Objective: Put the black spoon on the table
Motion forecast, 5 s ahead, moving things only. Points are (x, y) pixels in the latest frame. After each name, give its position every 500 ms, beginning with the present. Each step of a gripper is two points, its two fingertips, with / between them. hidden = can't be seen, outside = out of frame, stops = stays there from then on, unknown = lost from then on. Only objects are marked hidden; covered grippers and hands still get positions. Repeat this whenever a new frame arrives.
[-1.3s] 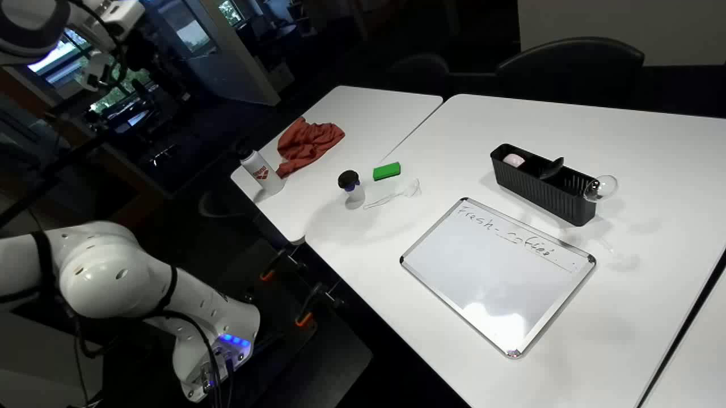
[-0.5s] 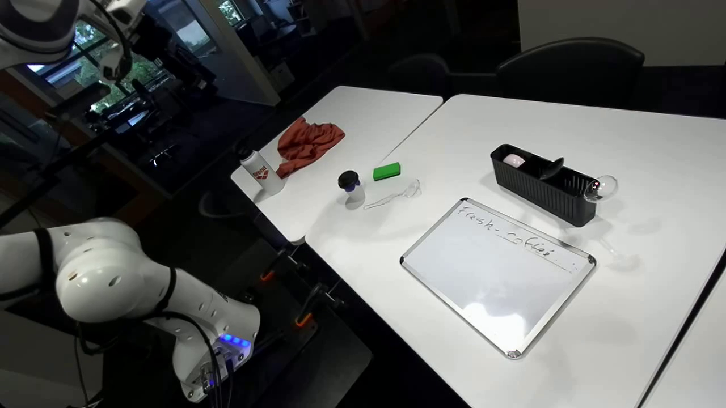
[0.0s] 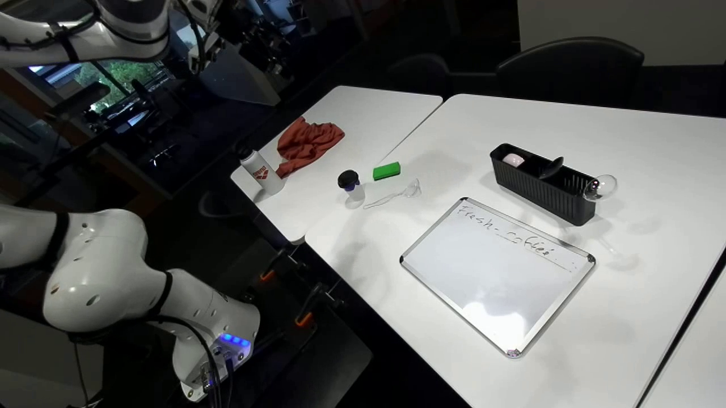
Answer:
gripper: (292, 74)/(297, 56) (342, 86)/(355, 65) (351, 90)/(369, 66) (397, 123)/(420, 97) (430, 147)/(461, 124) (440, 153)/(474, 132) (444, 158)/(478, 138) (470, 173)/(506, 153) (493, 176)/(526, 155) (498, 177)/(531, 155) (512, 182)/(543, 158)

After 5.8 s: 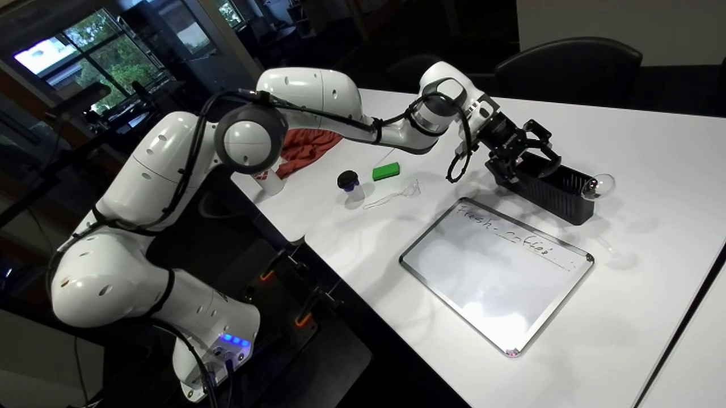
black spoon: (544, 177) (543, 177) (548, 165) (553, 128) (534, 108) (487, 110) (463, 116) (445, 123) (434, 143) (433, 159) (436, 173)
gripper: (529, 185)/(555, 159) (545, 184)/(556, 172) (550, 173)/(556, 168) (557, 139)/(563, 133) (541, 112)/(546, 106) (491, 117)/(496, 112) (449, 129)/(454, 124) (449, 135)/(454, 130) (435, 155)/(439, 152) (434, 170)/(439, 167) (436, 177)/(443, 173)

